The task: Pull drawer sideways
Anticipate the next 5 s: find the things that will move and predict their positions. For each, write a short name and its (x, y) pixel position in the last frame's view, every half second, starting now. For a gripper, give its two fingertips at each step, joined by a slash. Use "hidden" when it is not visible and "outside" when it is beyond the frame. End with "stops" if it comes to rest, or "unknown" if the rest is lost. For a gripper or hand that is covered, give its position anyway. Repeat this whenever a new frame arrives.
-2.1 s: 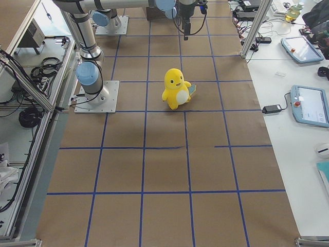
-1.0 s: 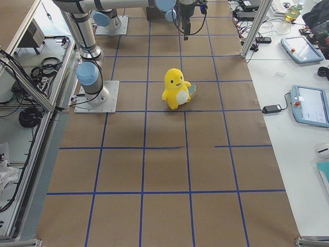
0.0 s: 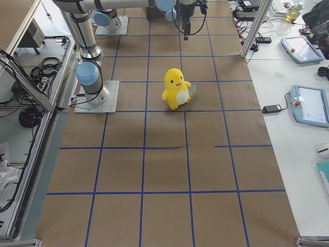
robot's left gripper: outside/(165, 3) outside/(165, 2) outside/(165, 1) outside/(166, 0) outside outside outside outside/(167, 1) (168, 0)/(168, 3) stops

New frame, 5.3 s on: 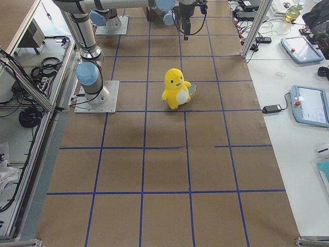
robot's left gripper: (169, 3)/(169, 6) (169, 3)/(169, 6) (169, 4)/(168, 7) (169, 2)/(168, 8) (172, 2)/(172, 9) (175, 3)/(175, 11) outside/(176, 8) outside outside stops

